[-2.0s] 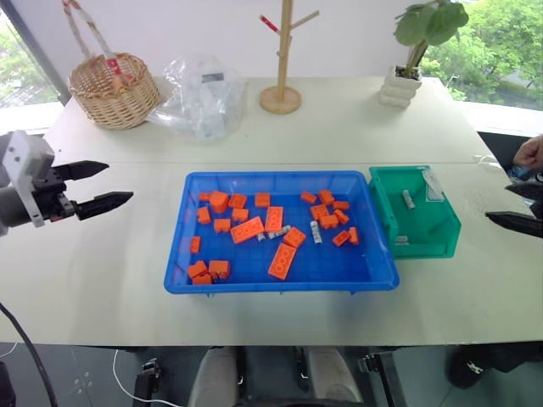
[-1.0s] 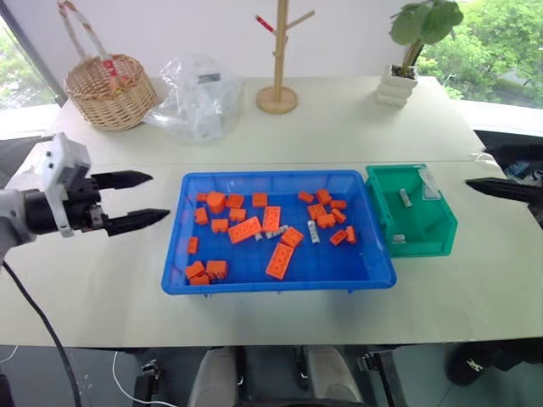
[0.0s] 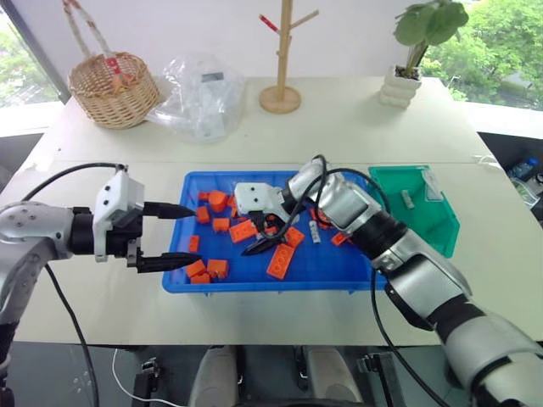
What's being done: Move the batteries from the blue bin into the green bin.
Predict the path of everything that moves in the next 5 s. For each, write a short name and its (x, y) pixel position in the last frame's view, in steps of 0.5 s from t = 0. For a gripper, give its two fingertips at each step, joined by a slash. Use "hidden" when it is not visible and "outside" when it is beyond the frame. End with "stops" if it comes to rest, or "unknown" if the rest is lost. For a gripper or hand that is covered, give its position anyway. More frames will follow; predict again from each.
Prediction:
grey battery: (259, 231) (257, 231) hidden (255, 227) (250, 229) (249, 222) (347, 206) (393, 215) hidden hidden hidden
long orange brick: (246, 230) (244, 230) (209, 246) (218, 259) stops
left gripper: (196, 213)/(202, 257) (196, 209)/(204, 254) (197, 201)/(204, 245) (199, 200)/(206, 244) (200, 197)/(209, 241) (201, 196)/(210, 240) (212, 194)/(219, 236) (218, 193)/(225, 235) (217, 195)/(225, 237) (213, 198)/(222, 240) (213, 197)/(221, 238)
right gripper: (238, 215)/(241, 254) (243, 219)/(248, 238) (210, 233)/(213, 254) (237, 213)/(245, 248) (243, 213)/(251, 242) (245, 209)/(250, 234) (349, 196)/(338, 216) (396, 184)/(369, 207) (298, 195)/(274, 209) (281, 203)/(276, 208) (266, 206)/(262, 213)

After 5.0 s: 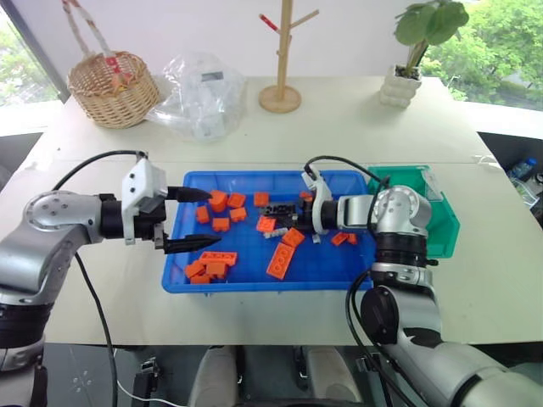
grey battery: (276, 232) (270, 234) (268, 234) (272, 233) (273, 234) (290, 221) (390, 176) (396, 206) hidden hidden hidden
long orange brick: (268, 220) (257, 219) (259, 222) (262, 222) (255, 219) (254, 219) (258, 218) stops
small orange brick: hidden (321, 220) (320, 220) hidden hidden hidden (327, 221) (326, 220) (328, 221) (332, 223) (333, 223)
left gripper: (213, 197)/(221, 238) (213, 190)/(222, 233) (214, 190)/(223, 232) (215, 190)/(224, 232) (216, 190)/(226, 232) (217, 189)/(227, 231) (230, 190)/(239, 232) (238, 189)/(245, 231) (241, 193)/(249, 237) (239, 196)/(246, 240) (239, 191)/(247, 235)
right gripper: (266, 206)/(262, 213) (255, 200)/(252, 206) (291, 219)/(285, 228) (274, 215)/(271, 249) (277, 218)/(266, 241) (297, 216)/(289, 226) (398, 176)/(389, 183) (399, 156)/(377, 183) (317, 204)/(324, 240) (312, 217)/(318, 252) (312, 220)/(314, 248)

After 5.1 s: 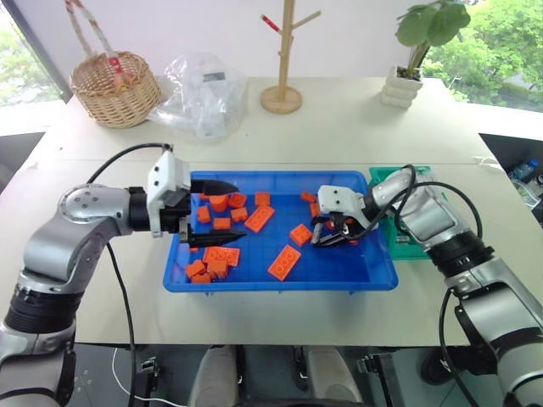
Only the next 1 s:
grey battery: (317, 232) (369, 211) (408, 212)
left gripper: (239, 189)/(247, 233) (238, 193)/(246, 236) (216, 189)/(223, 231)
right gripper: (312, 220)/(313, 246) (367, 198)/(361, 222) (436, 193)/(424, 224)

